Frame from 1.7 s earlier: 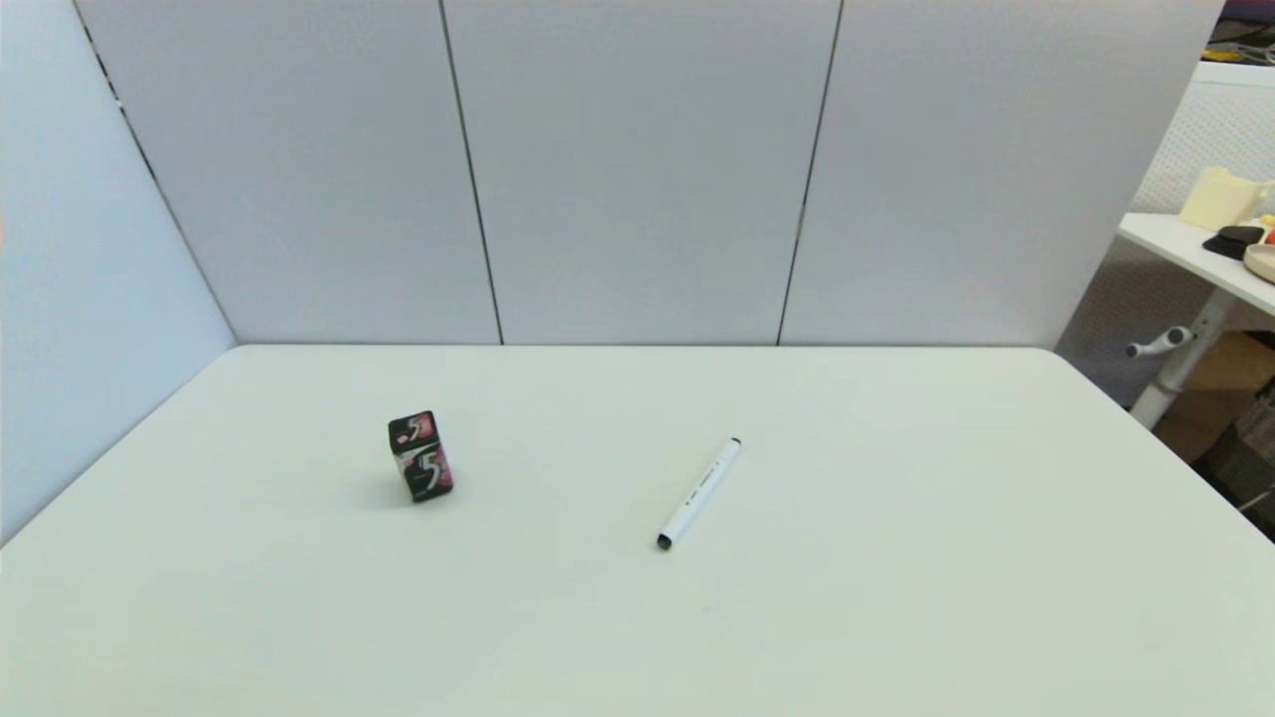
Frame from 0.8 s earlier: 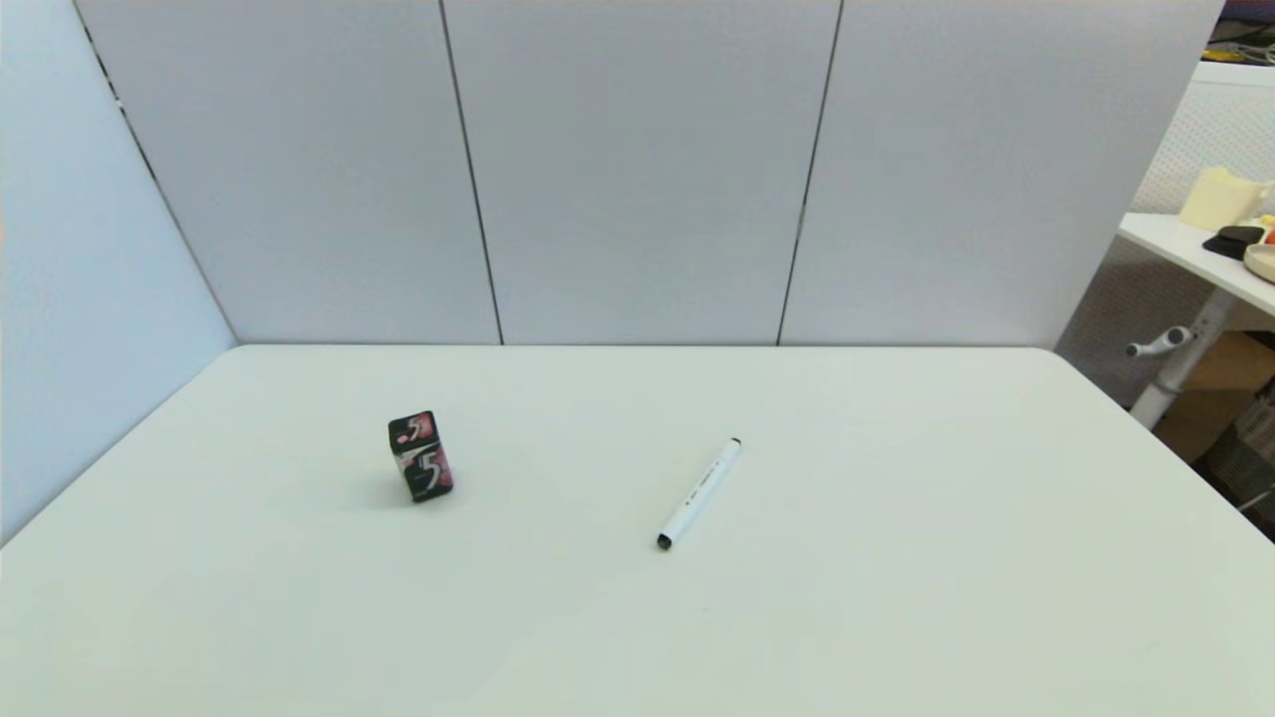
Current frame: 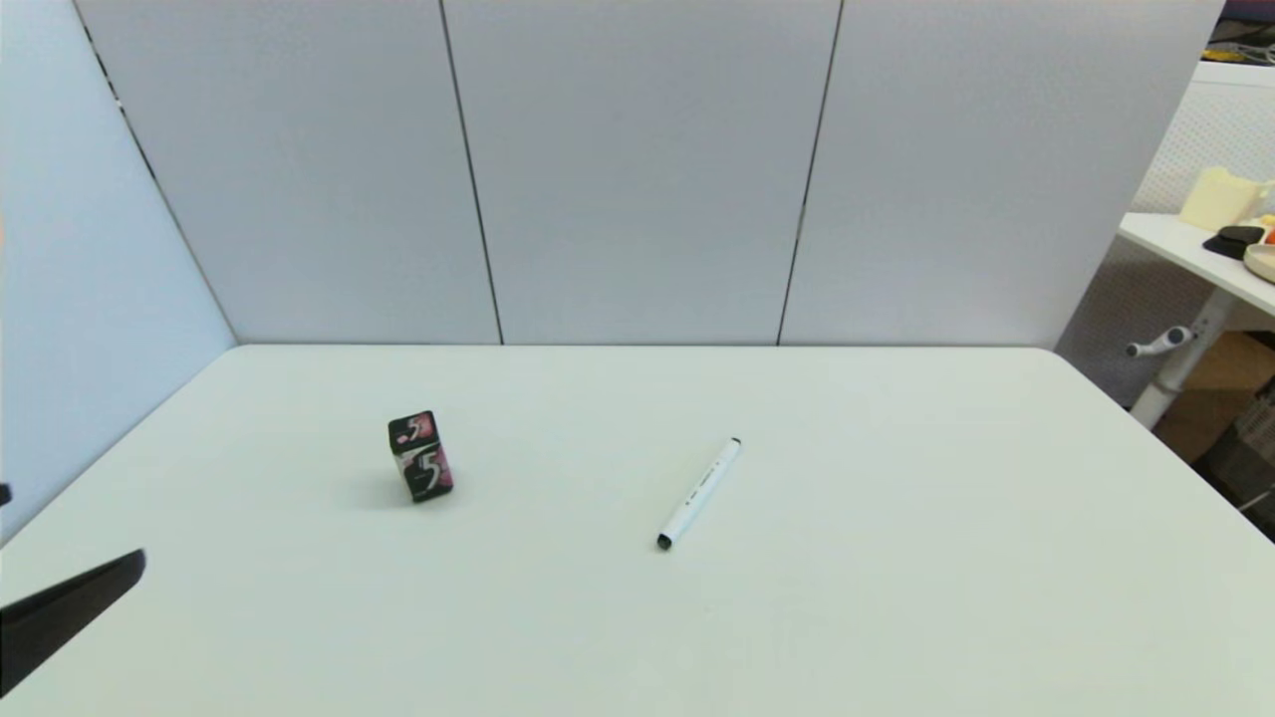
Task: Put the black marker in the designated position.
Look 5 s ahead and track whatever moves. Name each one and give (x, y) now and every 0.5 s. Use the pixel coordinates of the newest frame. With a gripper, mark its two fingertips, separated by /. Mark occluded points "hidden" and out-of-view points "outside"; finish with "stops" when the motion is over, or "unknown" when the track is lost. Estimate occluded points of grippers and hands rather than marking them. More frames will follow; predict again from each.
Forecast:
robot's left gripper: (15, 499)/(146, 563) (331, 389)/(419, 449) (525, 380)/(599, 442) (607, 387)/(678, 446) (640, 406)/(708, 463) (666, 426)/(738, 487) (670, 443)/(745, 502) stops

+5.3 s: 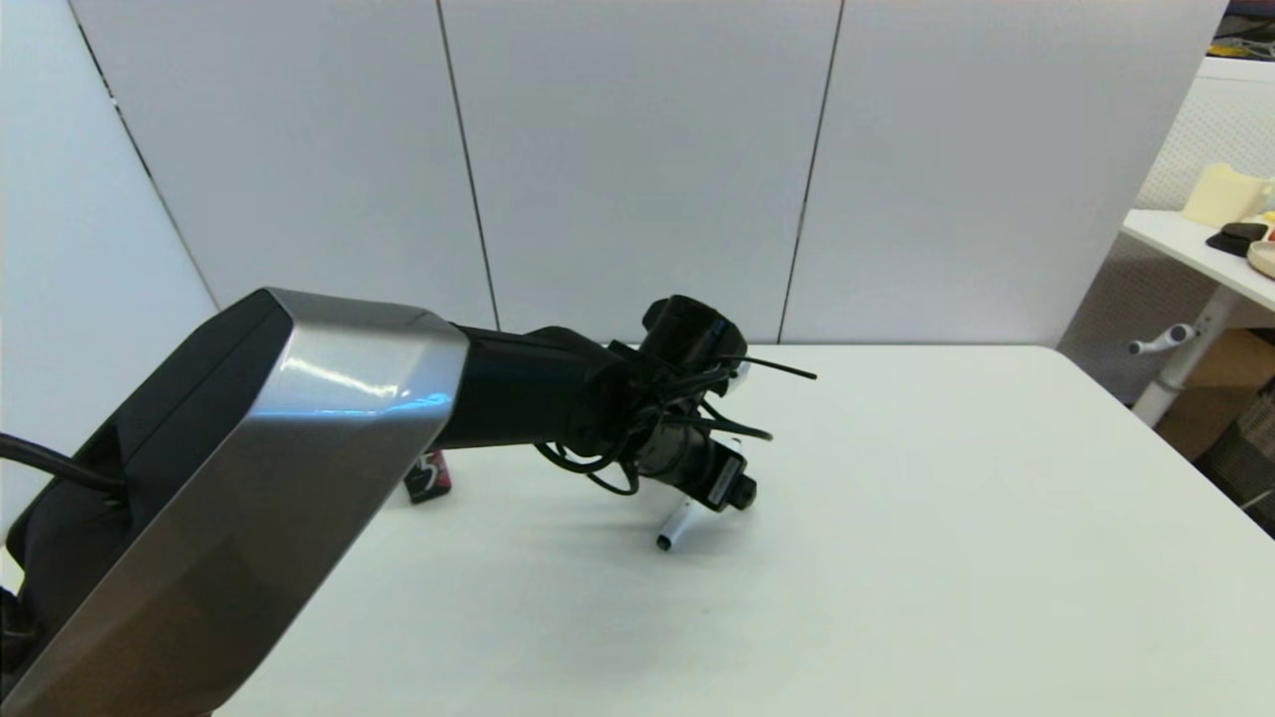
white marker with black ends: (699, 492) (699, 492) (699, 492) (690, 484) (667, 458) (514, 370) (397, 335) (337, 353) (383, 357) (442, 386) (457, 399)
robot's left gripper: (675, 447)/(752, 497) (674, 448)/(752, 497) (684, 456)/(740, 491) (707, 471)/(715, 476) (680, 442)/(688, 447) (526, 353)/(534, 357) (409, 315)/(416, 320) (358, 348)/(362, 354) (401, 347)/(403, 354) (459, 382)/(460, 389) (477, 394)/(477, 401)

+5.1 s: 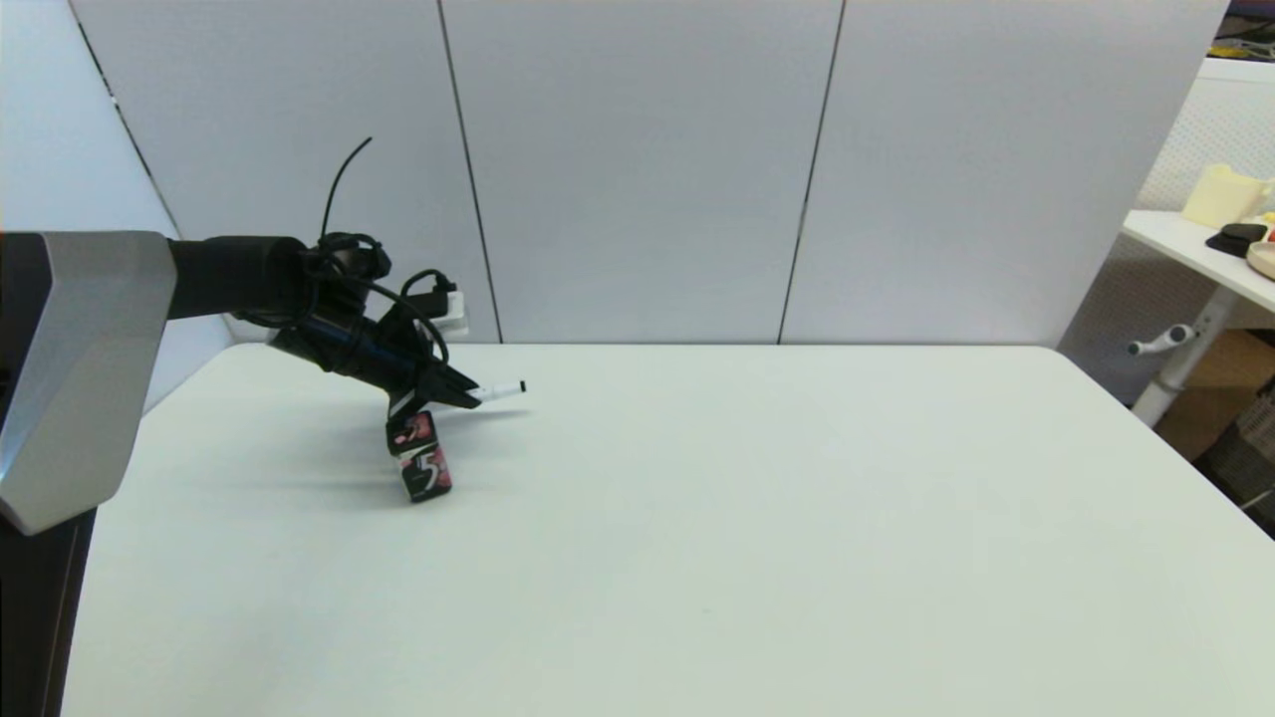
robot's left gripper: (478, 395)/(478, 402) (477, 405)/(477, 412) (476, 404)/(476, 411) (475, 404)/(475, 410) (472, 401)/(472, 408) (470, 390)/(470, 422) (435, 365)/(438, 416) (322, 320)/(334, 379) (192, 315)/(234, 388) (38, 440)/(150, 519) outside/(112, 715)

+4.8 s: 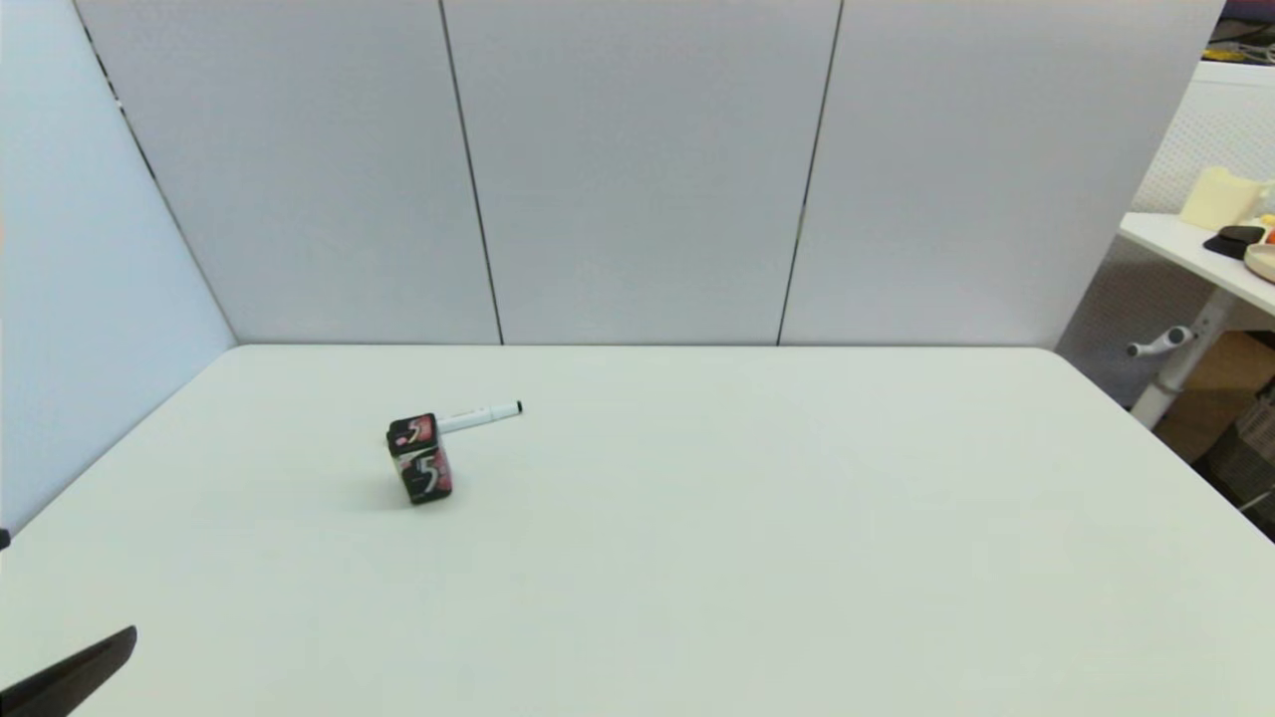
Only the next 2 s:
robot's left gripper: (5, 561)/(130, 654) outside outside outside outside

